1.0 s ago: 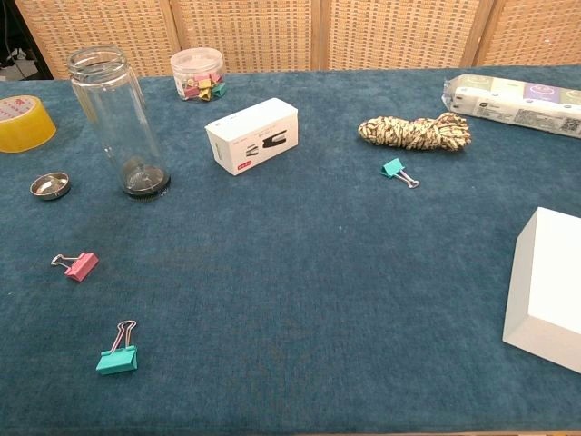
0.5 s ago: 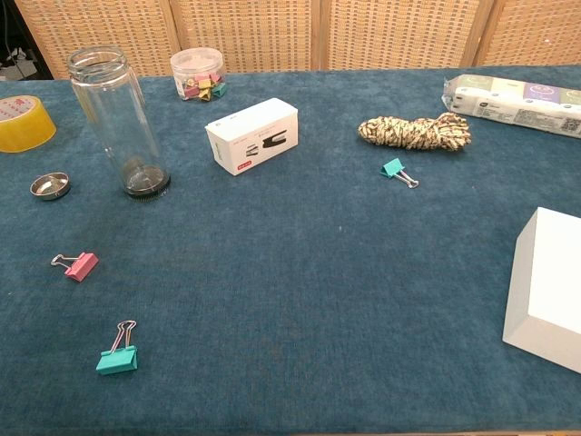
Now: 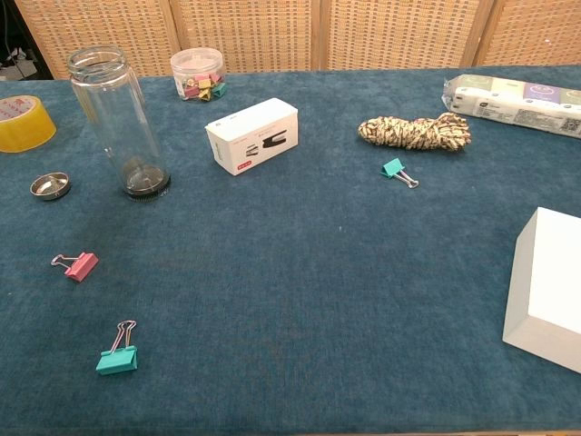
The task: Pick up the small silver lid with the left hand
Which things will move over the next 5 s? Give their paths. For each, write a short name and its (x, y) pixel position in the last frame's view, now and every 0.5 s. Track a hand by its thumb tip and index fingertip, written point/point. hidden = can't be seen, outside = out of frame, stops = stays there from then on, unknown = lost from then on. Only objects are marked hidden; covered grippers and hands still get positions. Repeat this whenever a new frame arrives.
small silver lid: (50, 186) (50, 186) (50, 186) (50, 186) (49, 186) (47, 181) (32, 144) (32, 82) (73, 42) (87, 46) (97, 58)
left hand: outside (25, 166)/(35, 144) (38, 180)/(48, 165) (39, 180)/(45, 171) (37, 180)/(41, 175) (36, 174)/(39, 170) (22, 131)/(25, 128) (20, 65)/(24, 62) (64, 22)/(68, 20) (78, 26)/(83, 23) (90, 39)/(95, 28)

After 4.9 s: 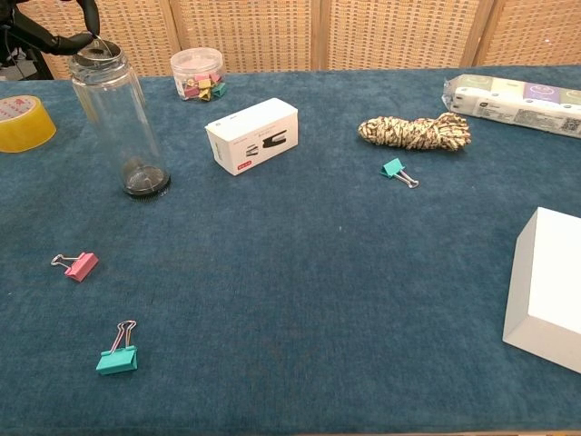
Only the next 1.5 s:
small silver lid: (96, 55) (98, 66) stops
left hand: (91, 37)/(95, 34) (87, 45)/(93, 6) (69, 31)/(72, 0) outside

